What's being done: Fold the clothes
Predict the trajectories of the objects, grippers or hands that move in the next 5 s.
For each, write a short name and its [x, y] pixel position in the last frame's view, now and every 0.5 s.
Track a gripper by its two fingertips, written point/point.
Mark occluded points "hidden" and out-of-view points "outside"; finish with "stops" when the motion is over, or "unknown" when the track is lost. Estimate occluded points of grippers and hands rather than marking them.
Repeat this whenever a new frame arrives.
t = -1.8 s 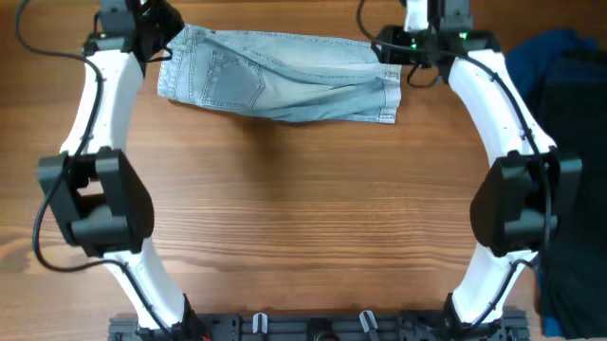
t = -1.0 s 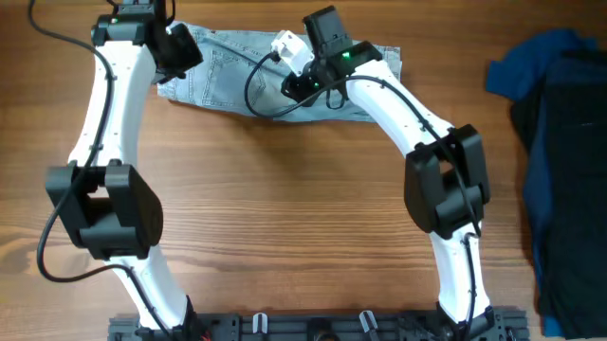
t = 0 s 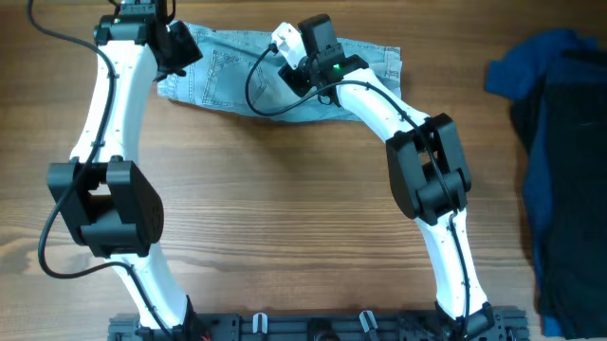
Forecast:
light blue denim shorts: [274, 75] [274, 75] [274, 75] [275, 73] [277, 73] [278, 73] [278, 73] [293, 89] [303, 100] [306, 104] [308, 119]
robot's left gripper: [169, 65]/[191, 53] [169, 64]/[191, 52] [169, 64]/[191, 52] [169, 65]/[191, 53] [169, 69]/[192, 57] [174, 66]/[187, 59] [183, 75]/[191, 70] [184, 65]/[194, 60] [225, 60]/[225, 60] [234, 93]/[234, 93] [229, 132]/[229, 132]
robot's right gripper: [281, 74]/[294, 60] [281, 70]/[297, 53] [289, 70]/[300, 59] [300, 48]/[300, 48] [299, 39]/[315, 27] [336, 47]/[374, 30] [349, 100]/[349, 100] [362, 139]/[362, 139] [370, 154]/[370, 154] [360, 123]/[360, 123] [371, 124]/[372, 124]

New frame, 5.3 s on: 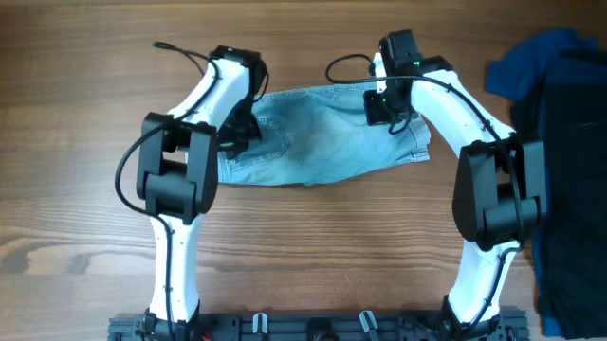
robot's left gripper: [231, 158]/[231, 158] [253, 101]/[255, 100] [220, 94]/[220, 94] [201, 76]/[201, 76] [215, 110]/[215, 110] [189, 81]/[189, 81] [254, 56]/[265, 53] [266, 79]/[279, 77] [277, 79]/[277, 79] [315, 127]/[315, 127] [325, 137]/[325, 137]
robot's right gripper: [375, 114]/[376, 114] [384, 91]/[385, 91] [407, 89]/[407, 89] [416, 85]/[417, 85] [412, 142]/[413, 142] [417, 138]/[418, 138] [447, 119]/[460, 124] [422, 138]/[443, 147] [420, 142]/[421, 142] [426, 130]/[427, 131] [414, 123]/[415, 123]

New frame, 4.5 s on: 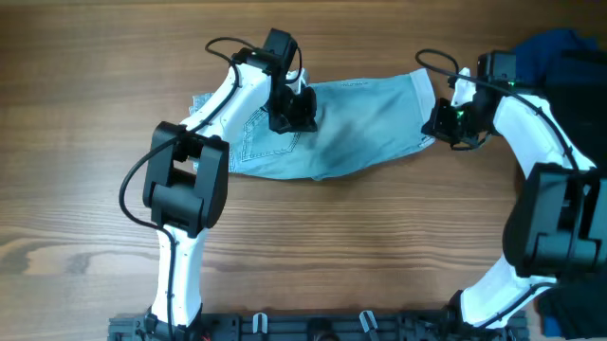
light blue denim shorts: [311, 128] [304, 127] [296, 126] [286, 126] [264, 129] [249, 135] stops
robot's left gripper: [315, 127]/[315, 127] [325, 137]/[325, 137] [323, 135]/[323, 135] [248, 85]/[248, 85] [208, 89]/[208, 88] [189, 94]/[190, 93] [161, 96]/[166, 93] [154, 74]/[176, 61] [208, 85]/[208, 85] [193, 79]/[196, 78] [154, 104]/[197, 85]
robot's right gripper: [426, 130]/[427, 131] [414, 123]/[415, 123] [391, 104]/[392, 103] [332, 105]/[333, 104] [247, 147]/[248, 146] [225, 138]/[226, 137] [214, 145]/[217, 142] [230, 133]/[259, 109] [272, 153]/[273, 153] [283, 155]/[283, 155] [341, 102]/[379, 98]

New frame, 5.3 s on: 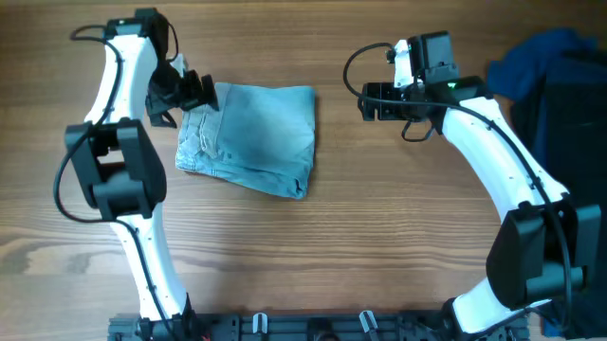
light blue denim shorts: [249, 138] [249, 126] [223, 89] [92, 76] [81, 82] stops
robot's left gripper: [178, 125]/[217, 110] [206, 134]/[210, 133] [190, 85]/[191, 85] [55, 123]/[55, 121] [76, 118]/[75, 109] [71, 125]/[71, 89] [78, 76]/[87, 28] stops
robot's right gripper: [361, 104]/[401, 102] [365, 105]/[403, 103] [361, 90]/[403, 88] [361, 90]/[403, 88] [361, 90]/[403, 88] [361, 90]/[403, 88] [361, 90]/[403, 88] [361, 90]/[403, 88] [440, 97]/[509, 73] [467, 178]/[531, 169] [440, 167]/[492, 165]

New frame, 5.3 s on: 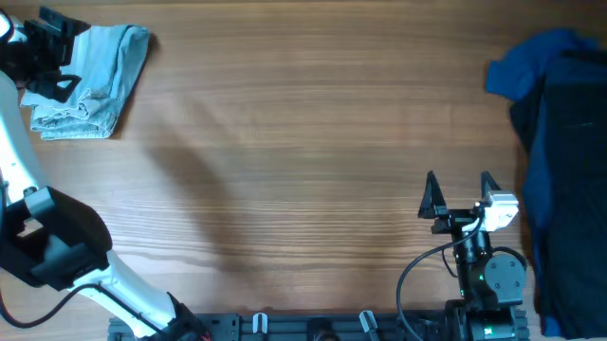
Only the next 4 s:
robot's left gripper: [79, 76]/[88, 28] [79, 76]/[88, 28] [75, 70]/[85, 20] [128, 112]/[172, 83] [160, 159]/[192, 146] [160, 178]/[195, 167] [152, 183]/[199, 178] stops

